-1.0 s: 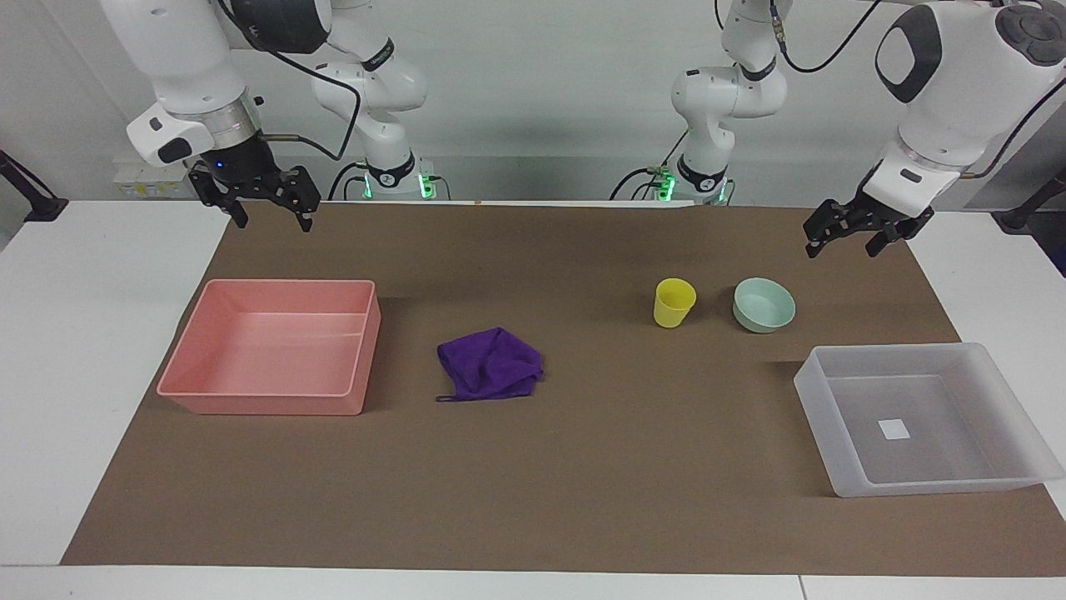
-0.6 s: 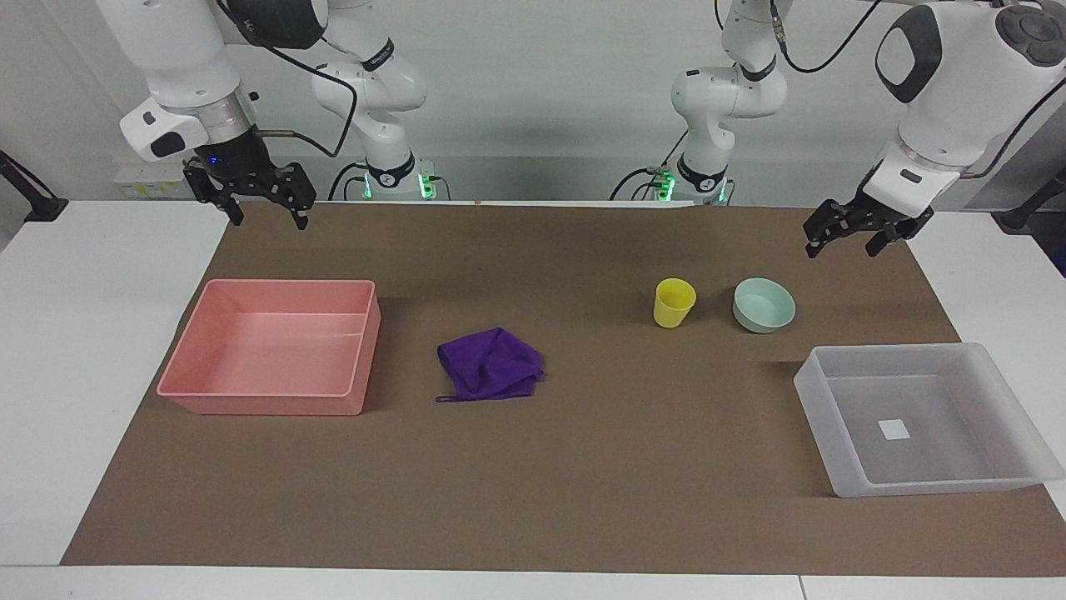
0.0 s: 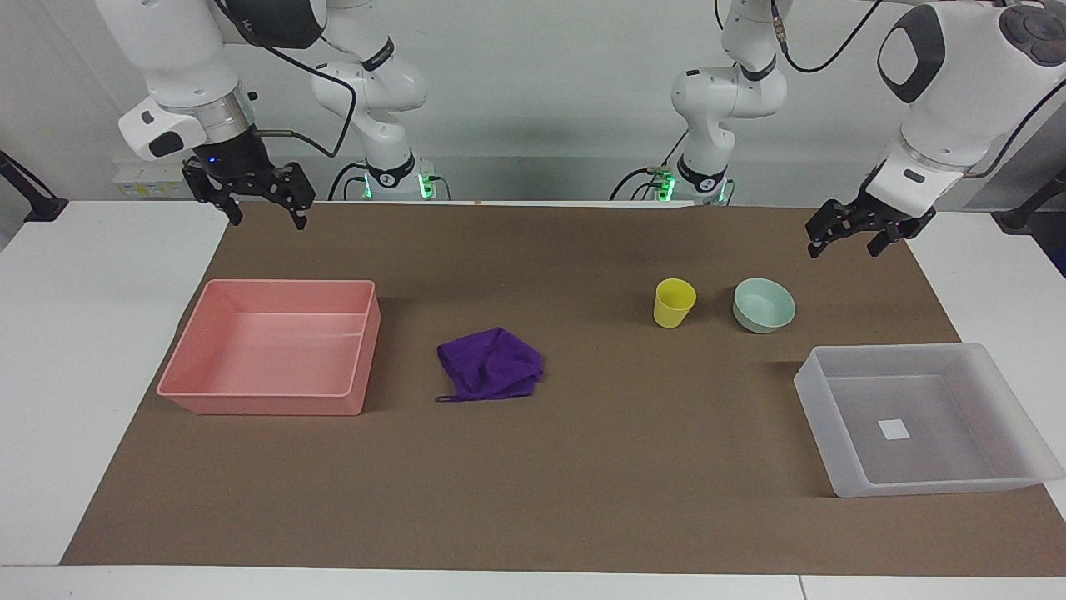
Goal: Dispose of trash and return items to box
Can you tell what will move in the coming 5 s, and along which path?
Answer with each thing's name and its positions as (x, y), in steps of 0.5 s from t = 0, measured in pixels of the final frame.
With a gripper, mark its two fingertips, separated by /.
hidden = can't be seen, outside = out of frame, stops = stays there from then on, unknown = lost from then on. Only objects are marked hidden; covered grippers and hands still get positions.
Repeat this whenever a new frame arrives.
purple cloth: (490, 365) (490, 365) (490, 365) (490, 365) (490, 365) (490, 365) (491, 370) (490, 369) (463, 345) (410, 301) (320, 282)
pale green bowl: (765, 305) (765, 305) (765, 305) (762, 302) (752, 291) (788, 272) (872, 311) (890, 385) (878, 404) stops
robot's left gripper: (817, 252)/(871, 250) (825, 253)/(875, 248) (809, 274)/(854, 272) (760, 291)/(798, 291) (770, 296)/(775, 296) (813, 273)/(815, 273) (904, 313)/(906, 313) (912, 389)/(913, 388) (900, 402)/(916, 399) (864, 347)/(910, 339) (724, 294)/(770, 293)
robot's right gripper: (240, 220)/(300, 225) (234, 221)/(294, 226) (234, 222)/(294, 227) (238, 224)/(298, 229) (322, 295)/(379, 296) (434, 365)/(484, 362) (463, 377)/(503, 374) (476, 371)/(481, 371) (469, 338)/(471, 339) (398, 287)/(400, 287) (299, 259)/(302, 259)

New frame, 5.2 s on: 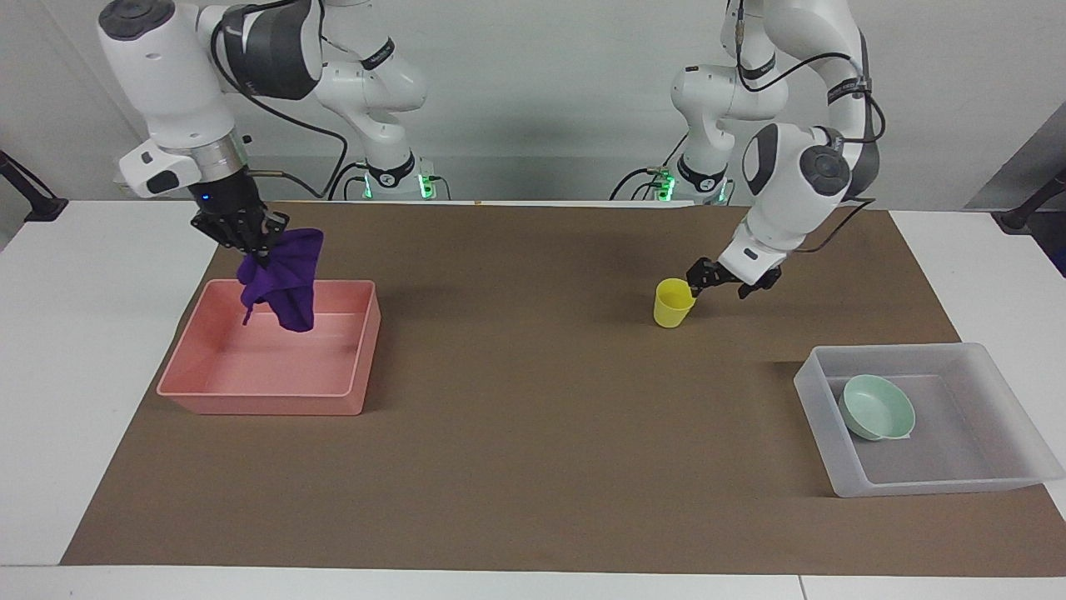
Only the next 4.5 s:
purple cloth: (283, 278) (265, 320) (280, 355) stops
yellow cup: (673, 302) (673, 302) (690, 302) (796, 284) (887, 318) (886, 378) (884, 399) stops
robot's left gripper: (694, 295)/(738, 296) (676, 300)/(704, 301) (699, 304)/(700, 304) (808, 280)/(810, 280) (903, 315)/(905, 315) (900, 382)/(902, 381) (892, 397)/(908, 394) (891, 348)/(940, 343) (846, 277)/(900, 270) (811, 235)/(865, 232)
robot's right gripper: (260, 264)/(262, 264) (244, 313)/(247, 313) (259, 349)/(264, 350) (251, 345)/(288, 348) (290, 325)/(339, 333) (262, 270)/(315, 280) (227, 214)/(282, 227) (207, 194)/(264, 205) stops

